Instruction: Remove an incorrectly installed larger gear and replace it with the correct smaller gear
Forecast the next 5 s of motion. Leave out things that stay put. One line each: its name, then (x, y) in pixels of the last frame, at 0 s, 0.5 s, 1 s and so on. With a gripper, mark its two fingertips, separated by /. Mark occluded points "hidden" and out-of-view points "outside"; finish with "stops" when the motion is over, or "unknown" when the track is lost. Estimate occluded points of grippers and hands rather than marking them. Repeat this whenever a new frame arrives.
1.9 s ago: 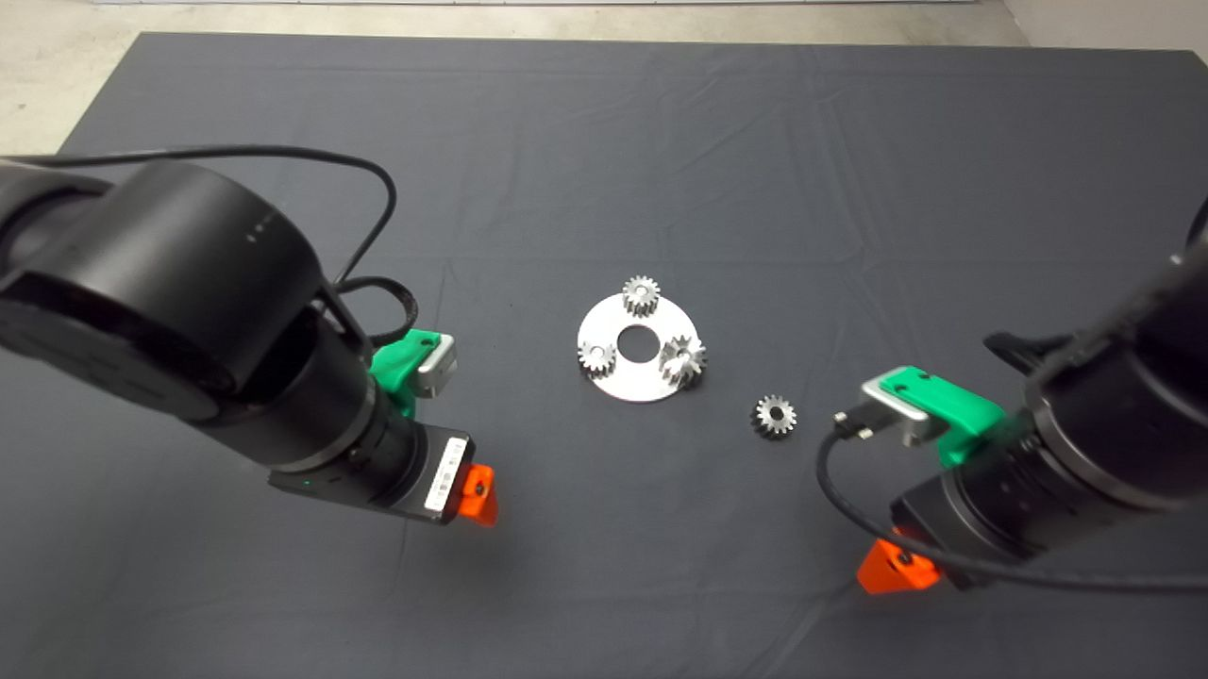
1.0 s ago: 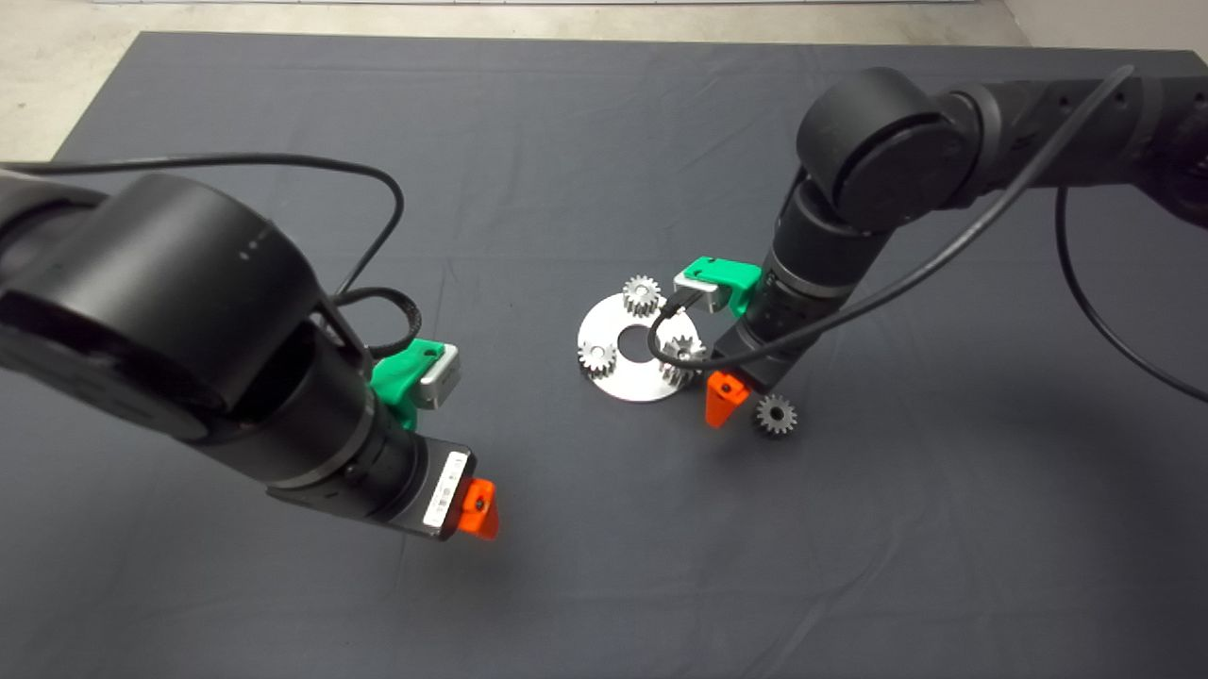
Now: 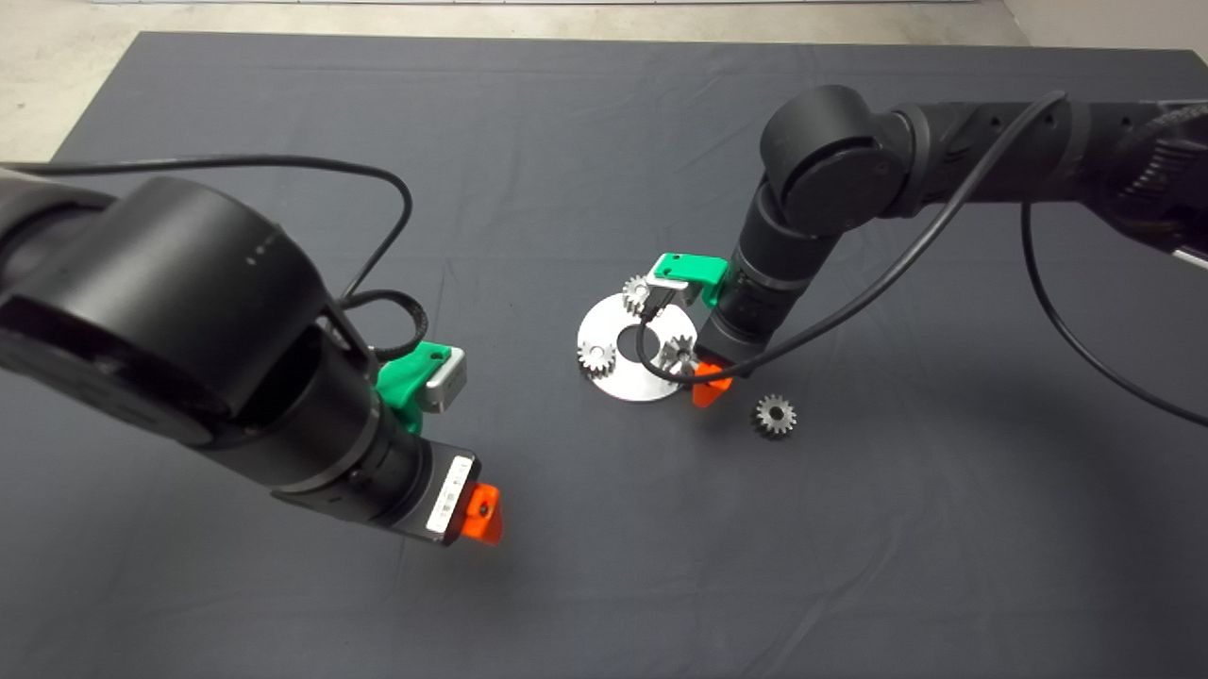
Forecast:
robot's left gripper: (373, 506)/(488, 530) (373, 506)/(488, 531) (374, 510)/(489, 538) (372, 517)/(487, 546) stops
robot's right gripper: (705, 397)/(740, 333) (692, 402)/(727, 339) (671, 397)/(708, 336) (658, 383)/(696, 324) (659, 377)/(695, 324) (660, 383)/(691, 336) (663, 381)/(689, 342) (663, 378)/(685, 345) stops

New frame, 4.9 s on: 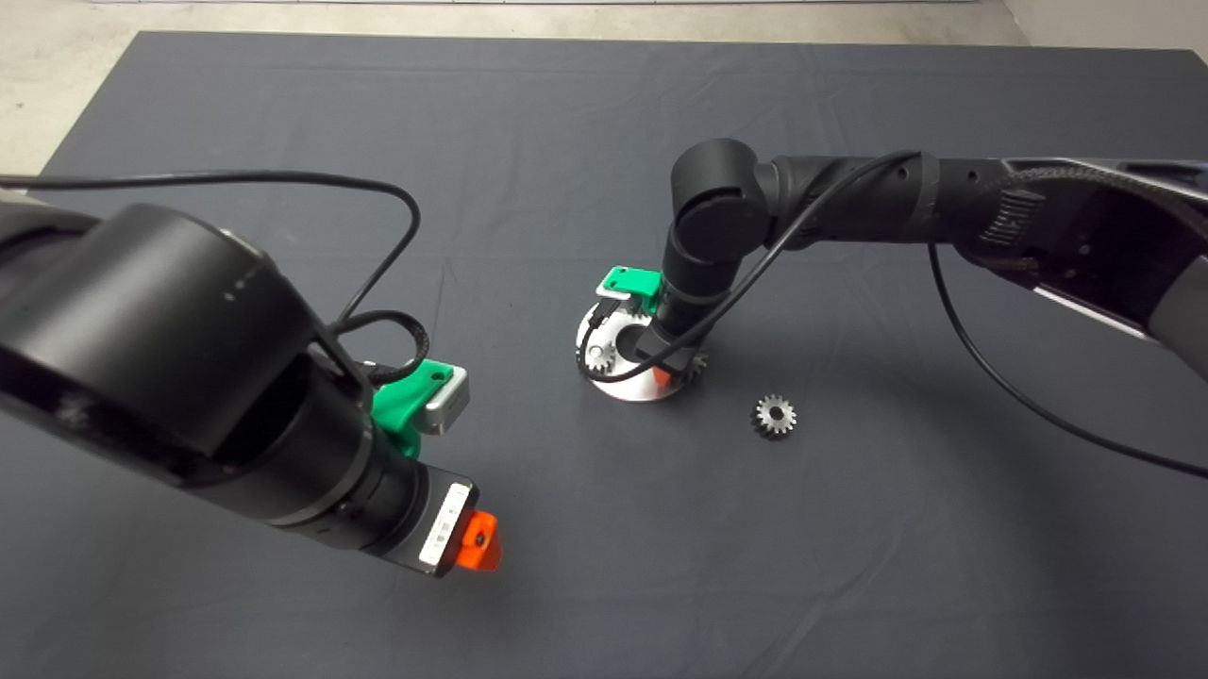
large steel gear: (685, 360) (677, 350) (668, 336) (706, 316) (744, 296) (765, 295) (770, 305) (770, 312) stops
robot's right gripper: (661, 377)/(680, 348) (654, 363)/(673, 333) (647, 342)/(666, 312) (678, 323)/(698, 295) (726, 302)/(748, 276) (747, 291)/(771, 267) (750, 313)/(773, 291) (749, 321)/(773, 299) (749, 321)/(773, 299) (748, 322)/(774, 297) (750, 300)/(782, 269)

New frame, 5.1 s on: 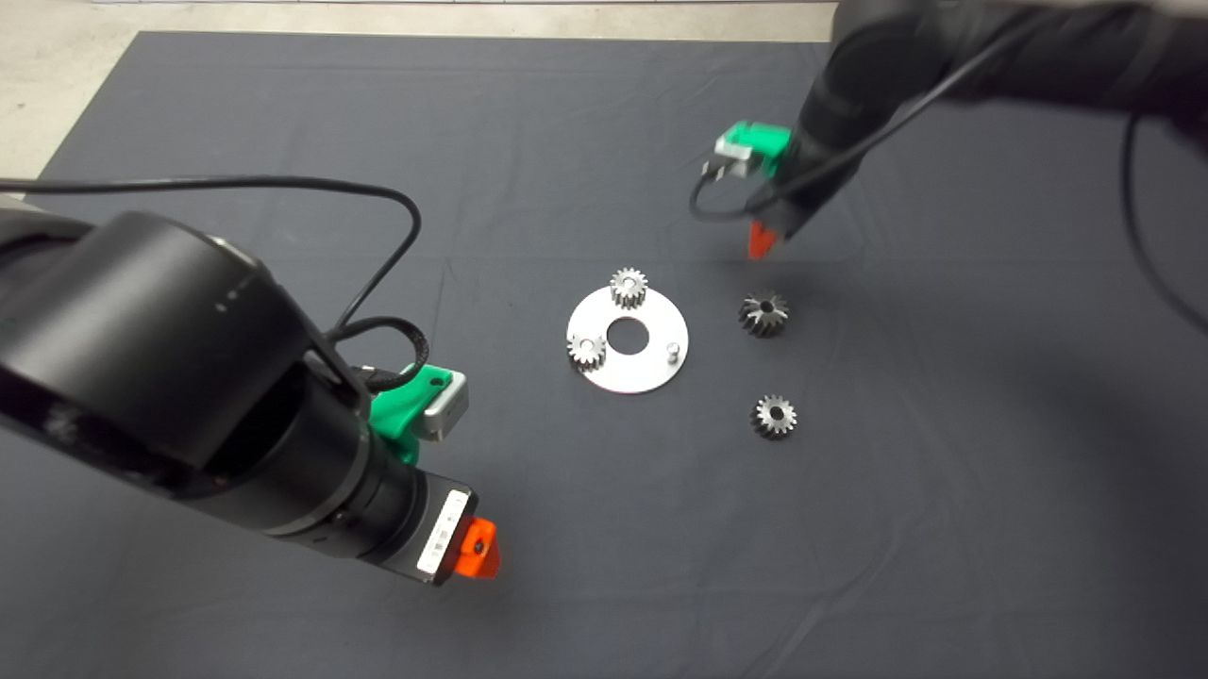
robot's left gripper: (369, 530)/(484, 562) (366, 535)/(483, 565) (349, 562)/(469, 594) (347, 561)/(467, 594) (345, 563)/(466, 597) (345, 563)/(466, 597) (344, 563)/(465, 597) (333, 563)/(455, 592) (333, 564)/(456, 591) (334, 574)/(456, 602) (334, 574)/(456, 601)
robot's right gripper: (763, 244)/(799, 209) (796, 275)/(834, 223) (800, 344)/(834, 281) (799, 435)/(822, 351) (811, 499)/(821, 404) (797, 515)/(811, 424) (788, 483)/(810, 398) (791, 458)/(820, 381) (786, 449)/(830, 386) (781, 444)/(828, 384) (767, 447)/(814, 385)

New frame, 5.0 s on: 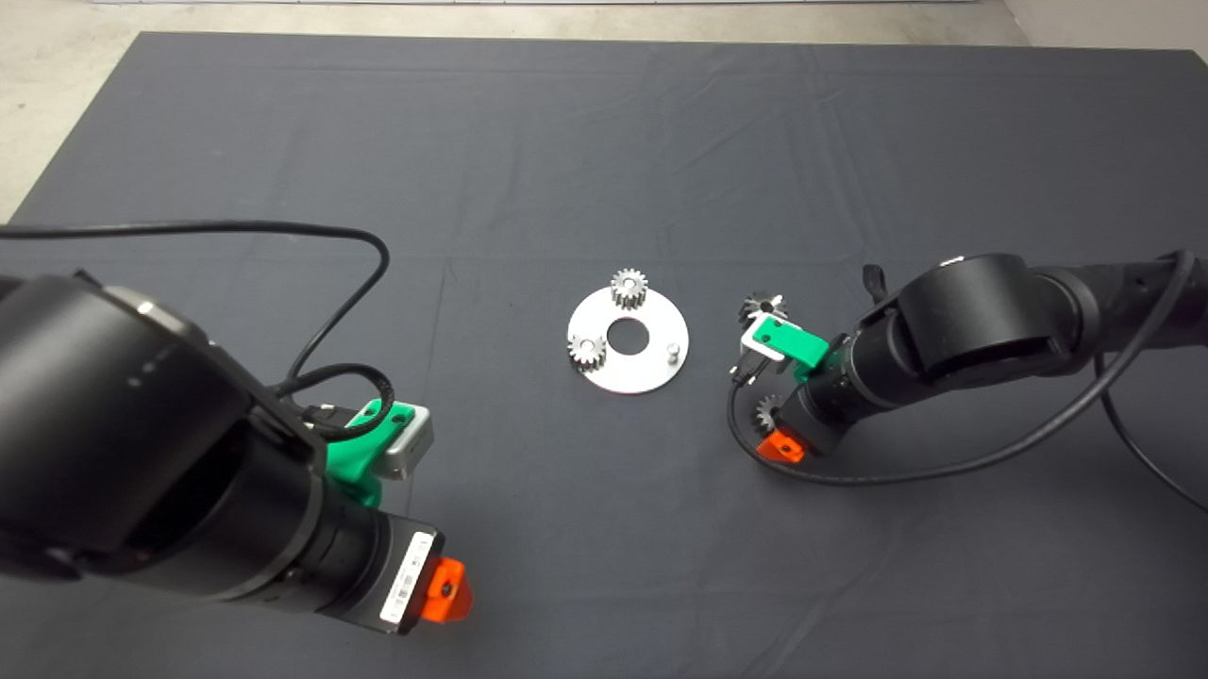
robot's right gripper: (767, 447)/(814, 385) (762, 450)/(809, 389) (750, 437)/(798, 381) (736, 438)/(783, 383) (740, 450)/(787, 394) (743, 447)/(791, 392) (756, 444)/(804, 391) (753, 442)/(797, 394) (752, 442)/(792, 397) stops

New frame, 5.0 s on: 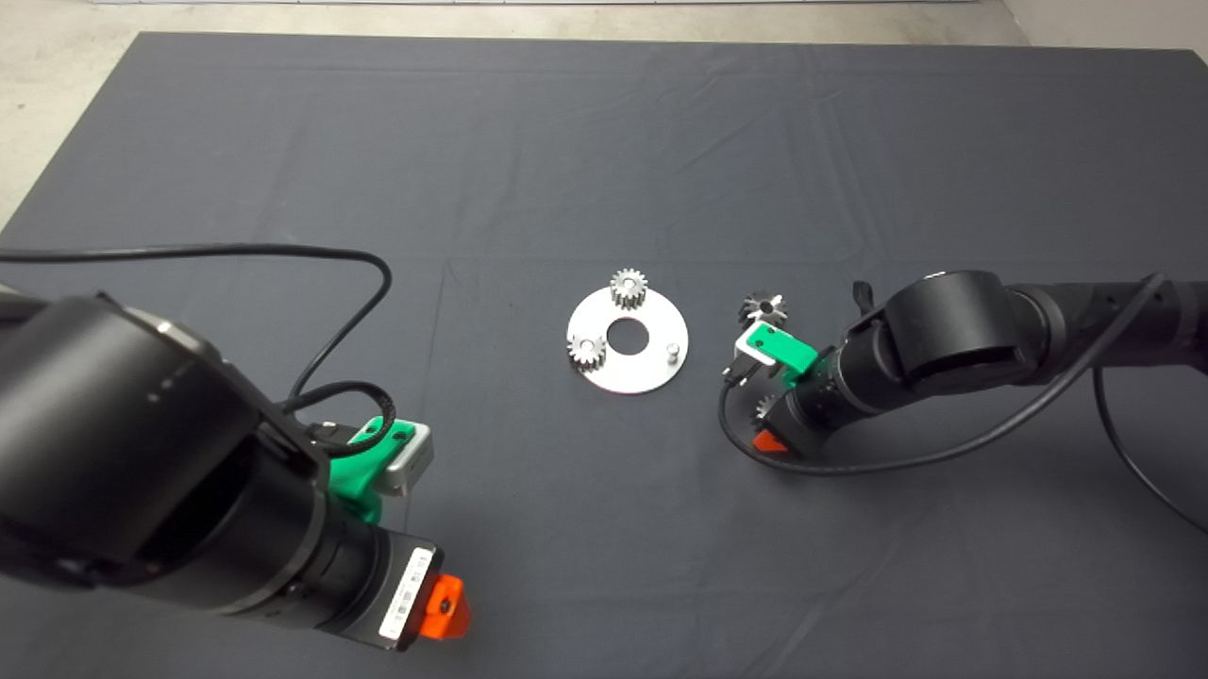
robot's left gripper: (332, 593)/(454, 621) (327, 593)/(450, 619) (327, 593)/(450, 618) (327, 593)/(449, 618) (327, 593)/(449, 618) (327, 593)/(449, 618) (327, 593)/(449, 618) (327, 593)/(449, 618) (327, 593)/(450, 619) (328, 593)/(450, 619) (327, 629)/(452, 648)
robot's right gripper: (760, 438)/(790, 405) (760, 433)/(786, 405) (758, 420)/(780, 395) (759, 423)/(782, 398) (762, 422)/(783, 399) (765, 422)/(786, 399) (749, 396)/(770, 373) (759, 314)/(782, 292) (696, 326)/(720, 305) (696, 348)/(720, 328) (687, 375)/(709, 355)

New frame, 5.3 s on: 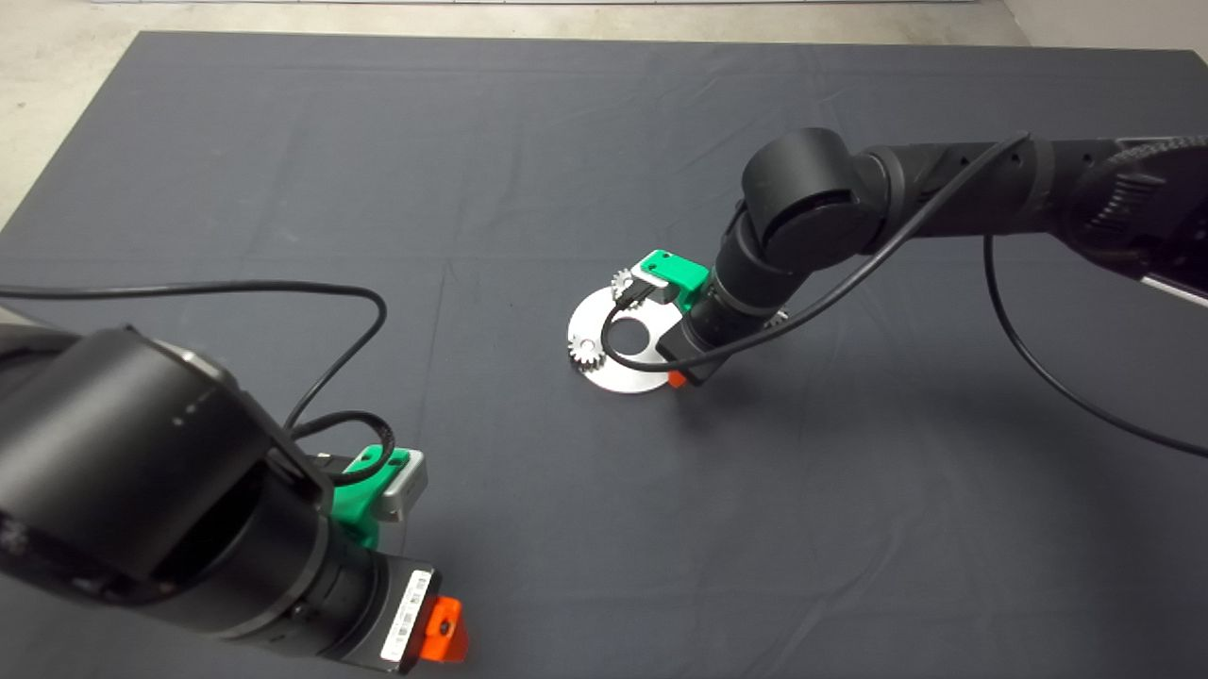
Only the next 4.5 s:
robot's right gripper: (679, 378)/(701, 358) (668, 376)/(690, 355) (666, 361)/(688, 340) (656, 350)/(678, 330) (655, 350)/(676, 329) (661, 360)/(682, 339) stops

